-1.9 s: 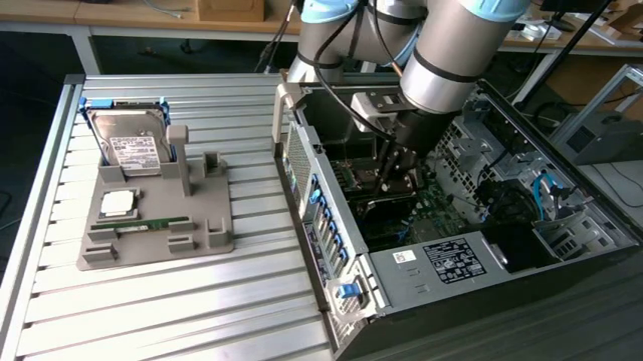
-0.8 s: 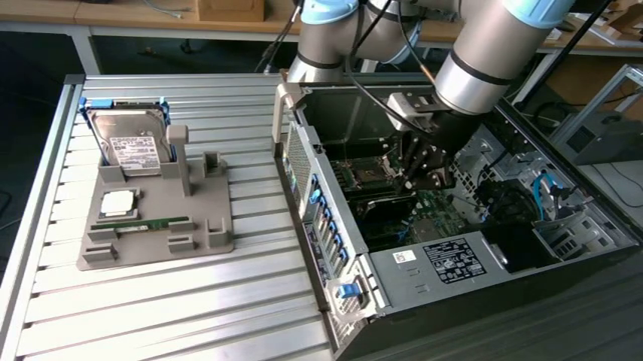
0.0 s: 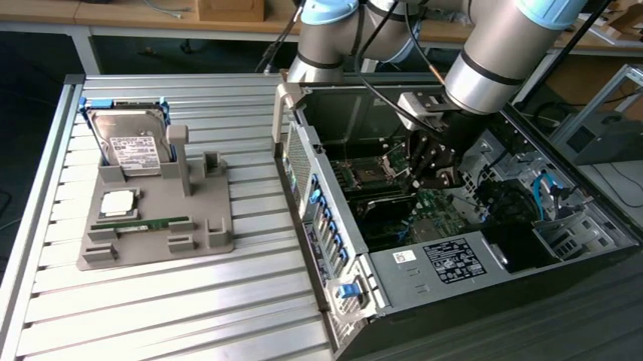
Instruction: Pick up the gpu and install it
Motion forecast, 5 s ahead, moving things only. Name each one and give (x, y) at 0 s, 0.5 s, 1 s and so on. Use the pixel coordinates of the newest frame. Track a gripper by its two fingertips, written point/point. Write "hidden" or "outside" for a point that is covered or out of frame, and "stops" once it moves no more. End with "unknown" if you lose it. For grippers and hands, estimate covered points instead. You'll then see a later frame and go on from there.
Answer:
gripper: (409, 190)/(409, 190) (409, 190)/(409, 190) (406, 191)/(406, 191) (389, 193)/(389, 193) (380, 195)/(380, 195) (373, 197)/(373, 197) (369, 199)/(369, 199) (367, 200)/(367, 200) stops

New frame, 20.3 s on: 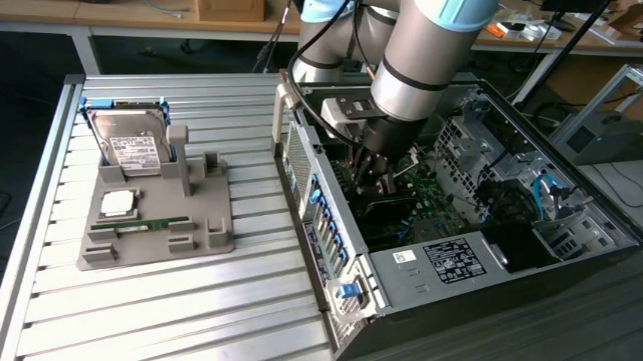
gripper: (354, 196)/(354, 197) (352, 196)/(352, 196) (348, 196)/(349, 196) (345, 196)/(345, 196) (342, 196)/(342, 196) (341, 195)/(341, 195) (339, 195)/(339, 195) stops

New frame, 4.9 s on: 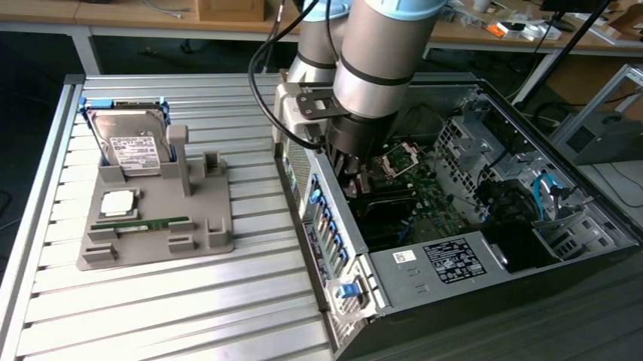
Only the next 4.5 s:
gripper: (334, 196)/(334, 196) (336, 196)/(336, 196) (339, 196)/(339, 196) (341, 196)/(341, 196) (344, 197)/(344, 197) (348, 198)/(348, 198) (348, 200)/(348, 200) stops

